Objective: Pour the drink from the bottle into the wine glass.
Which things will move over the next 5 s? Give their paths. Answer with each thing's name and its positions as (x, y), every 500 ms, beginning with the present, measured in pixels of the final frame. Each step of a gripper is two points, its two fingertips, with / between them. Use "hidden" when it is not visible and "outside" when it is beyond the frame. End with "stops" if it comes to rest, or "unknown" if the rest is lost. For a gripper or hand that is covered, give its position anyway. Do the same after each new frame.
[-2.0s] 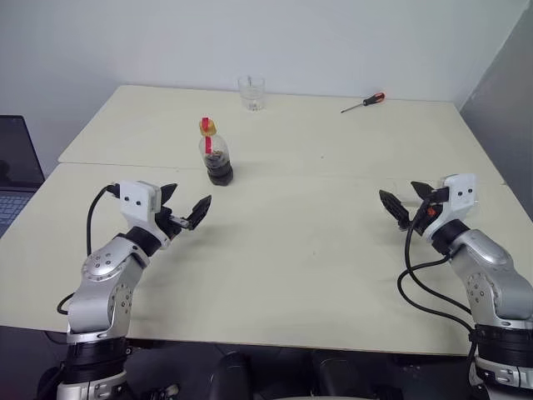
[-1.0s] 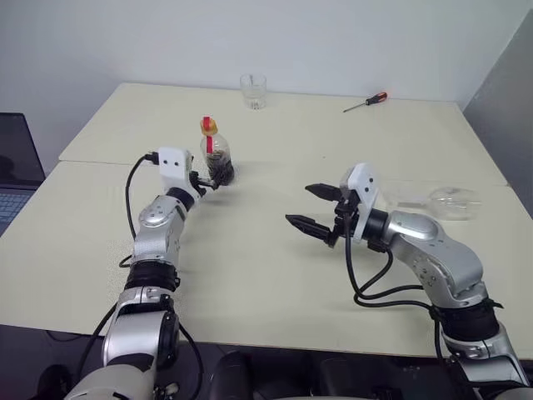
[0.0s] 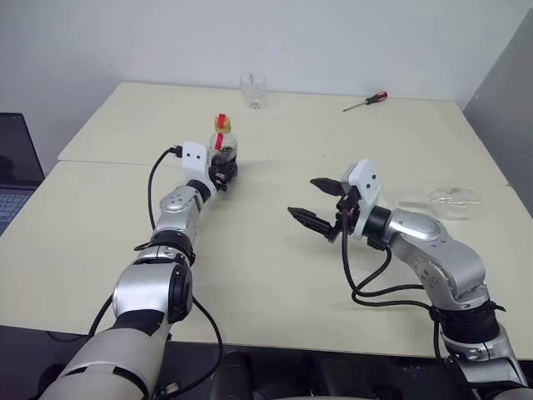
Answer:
plastic bottle of dark drink: (223, 152) (259, 167) (294, 181) (305, 182) (308, 182) (307, 182) (309, 184) (309, 188) (311, 184) (320, 184) (330, 188)
yellow bottle cap: (222, 123) (261, 139) (301, 154) (313, 156) (317, 153) (315, 155) (314, 157) (311, 159) (314, 154) (324, 152) (337, 157)
left gripper: (213, 152)/(232, 155) (254, 168)/(269, 177) (293, 183)/(305, 195) (303, 185)/(314, 198) (307, 184)/(319, 196) (305, 185)/(316, 198) (305, 189)/(316, 199) (308, 193)/(317, 204) (309, 189)/(318, 200) (317, 189)/(322, 202) (328, 193)/(333, 205)
right gripper: (287, 208)/(310, 181) (295, 185)/(322, 160) (300, 166)/(330, 142) (303, 152)/(337, 136) (299, 156)/(332, 143) (306, 153)/(320, 146) (306, 157)/(318, 146) (306, 161)/(310, 147) (348, 138)/(367, 106) (328, 168)/(367, 143) (325, 165)/(369, 156)

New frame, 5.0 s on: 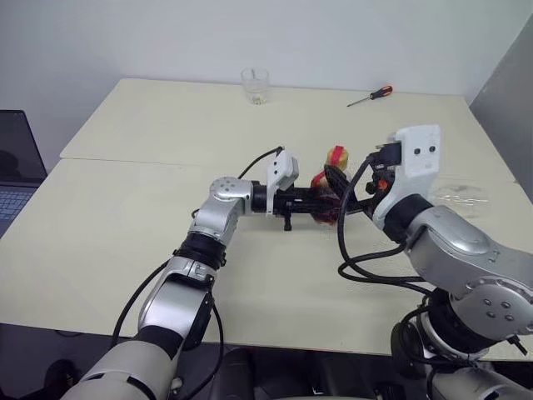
plastic bottle of dark drink: (330, 188) (330, 187) (329, 186) (326, 192) (324, 194) (321, 197) (323, 193) (313, 198) (316, 196) (316, 197) (320, 200)
yellow bottle cap: (337, 157) (337, 158) (335, 156) (330, 163) (328, 165) (326, 168) (329, 165) (321, 170) (321, 170) (325, 171) (334, 174)
left gripper: (328, 193)/(333, 205) (328, 192)/(333, 206) (326, 191)/(331, 205) (323, 196)/(328, 210) (322, 199)/(327, 213) (321, 202)/(326, 215) (322, 198)/(327, 210) (313, 201)/(319, 213) stops
right gripper: (325, 165)/(369, 156) (324, 158)/(362, 147) (323, 159)/(343, 146) (327, 164)/(340, 148) (341, 154)/(363, 137) (355, 144)/(386, 127) (308, 154)/(349, 146) (306, 157)/(331, 158) (292, 151)/(335, 146) (304, 156)/(342, 150) (334, 169)/(370, 159)

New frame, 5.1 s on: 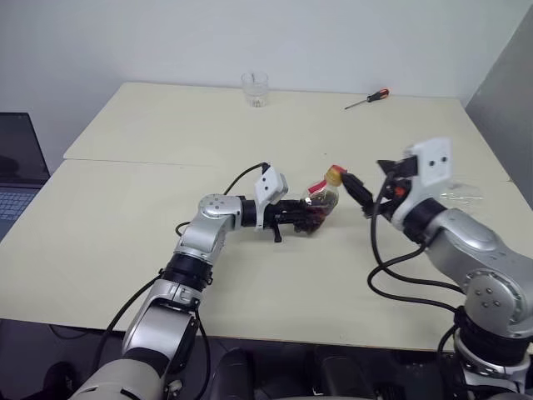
plastic bottle of dark drink: (321, 201) (317, 198) (321, 179) (331, 182) (337, 185) (341, 187) (346, 188) (343, 186) (339, 182) stops
yellow bottle cap: (336, 174) (332, 171) (333, 148) (341, 151) (348, 155) (355, 158) (366, 159) (362, 156) (356, 152) stops
left gripper: (314, 203)/(319, 217) (313, 199)/(318, 212) (317, 182)/(326, 195) (327, 186)/(335, 198) (334, 189)/(341, 202) (336, 192)/(342, 205) (338, 193)/(345, 207) (335, 190)/(342, 203) (331, 185)/(338, 198) stops
right gripper: (341, 173)/(376, 161) (329, 162)/(365, 148) (318, 149)/(353, 143) (309, 142)/(347, 135) (309, 137)/(348, 131) (323, 139)/(361, 132) (341, 145)/(378, 138) (340, 150)/(377, 141) (336, 154)/(372, 143) (328, 143)/(363, 140) (340, 142)/(373, 142)

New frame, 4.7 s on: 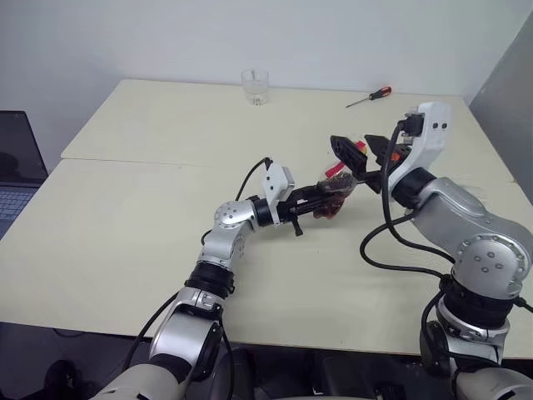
plastic bottle of dark drink: (339, 182) (338, 182) (336, 181) (336, 180) (335, 179) (334, 179) (334, 179) (331, 179) (329, 178) (286, 166) (194, 163)
yellow bottle cap: (357, 150) (354, 151) (354, 150) (352, 149) (351, 147) (350, 147) (376, 137) (432, 164) (450, 228) (461, 267) hidden
left gripper: (331, 185)/(338, 198) (331, 185)/(338, 198) (330, 183)/(336, 197) (329, 182)/(336, 196) (328, 182)/(335, 195) (328, 182)/(334, 195) (327, 181)/(334, 195) (324, 181)/(331, 194) (321, 180)/(329, 193) (278, 171)/(289, 181) (186, 169)/(203, 168)
right gripper: (331, 136)/(364, 135) (346, 146)/(379, 146) (351, 172)/(383, 166) (342, 153)/(369, 153) (334, 134)/(358, 140) (335, 135)/(356, 141) (363, 125)/(381, 131) (413, 145)/(431, 148) (398, 166)/(427, 165) (342, 195)/(373, 180) (260, 223)/(281, 191)

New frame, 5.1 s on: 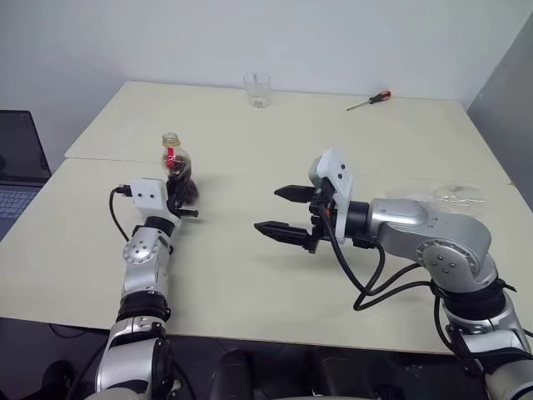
plastic bottle of dark drink: (178, 170) (164, 182) (164, 182) (164, 182) (161, 183) (148, 187) stops
yellow bottle cap: hidden hidden hidden hidden (463, 270) (453, 262) (453, 262) (453, 262) (453, 262) (453, 262) hidden
clear wine glass: (436, 202) (436, 202) (436, 202) (436, 202) (434, 200) (422, 193) (422, 193) (422, 193) (422, 193) (422, 193) (421, 188)
left gripper: (171, 173)/(188, 171) (161, 188)/(182, 188) (153, 211)/(190, 209) (155, 227)/(189, 229) (185, 217)/(213, 234) (222, 197)/(248, 215) (247, 194)/(270, 213) (276, 191)/(296, 214) (282, 192)/(300, 217) (282, 194)/(299, 221) (279, 196)/(296, 224)
right gripper: (254, 225)/(274, 193) (249, 227)/(268, 193) (267, 215)/(287, 184) (292, 200)/(312, 176) (329, 188)/(351, 172) (345, 187)/(372, 176) (358, 184)/(384, 174) (398, 172)/(407, 167) (403, 181)/(407, 168) (401, 195)/(401, 172) (395, 195)/(399, 175)

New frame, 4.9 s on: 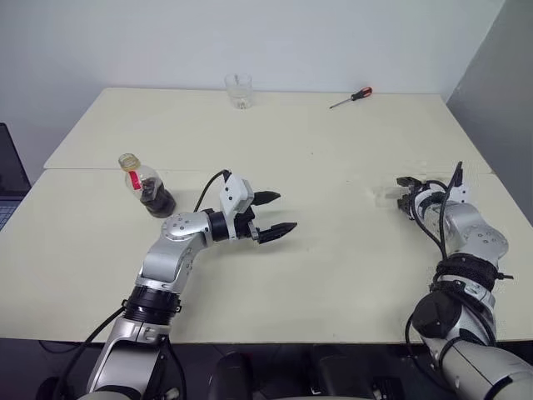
plastic bottle of dark drink: (148, 187) (148, 187) (148, 187) (148, 187) (148, 187) (148, 187) (148, 187) (148, 187) (153, 184) (161, 181) (186, 142)
clear wine glass: (422, 193) (416, 168) (311, 169) (286, 175) (276, 180) (277, 182) (277, 182) (277, 182) (277, 182) (282, 182) (290, 182)
left gripper: (281, 195)/(297, 223) (271, 201)/(290, 228) (255, 211)/(277, 238) (254, 207)/(275, 233) (244, 204)/(267, 227) (207, 211)/(236, 226) (157, 220)/(193, 226) (131, 197)/(172, 202) (134, 183)/(175, 185) (152, 178)/(184, 178) (179, 144)/(203, 145)
right gripper: (398, 201)/(397, 179) (385, 172)/(405, 161) (297, 186)/(312, 182) (275, 191)/(289, 188) (269, 200)/(286, 189) (295, 203)/(314, 177) (317, 165)/(333, 124) (268, 180)/(277, 134) (248, 188)/(254, 139) (251, 187)/(259, 138) (296, 183)/(315, 146)

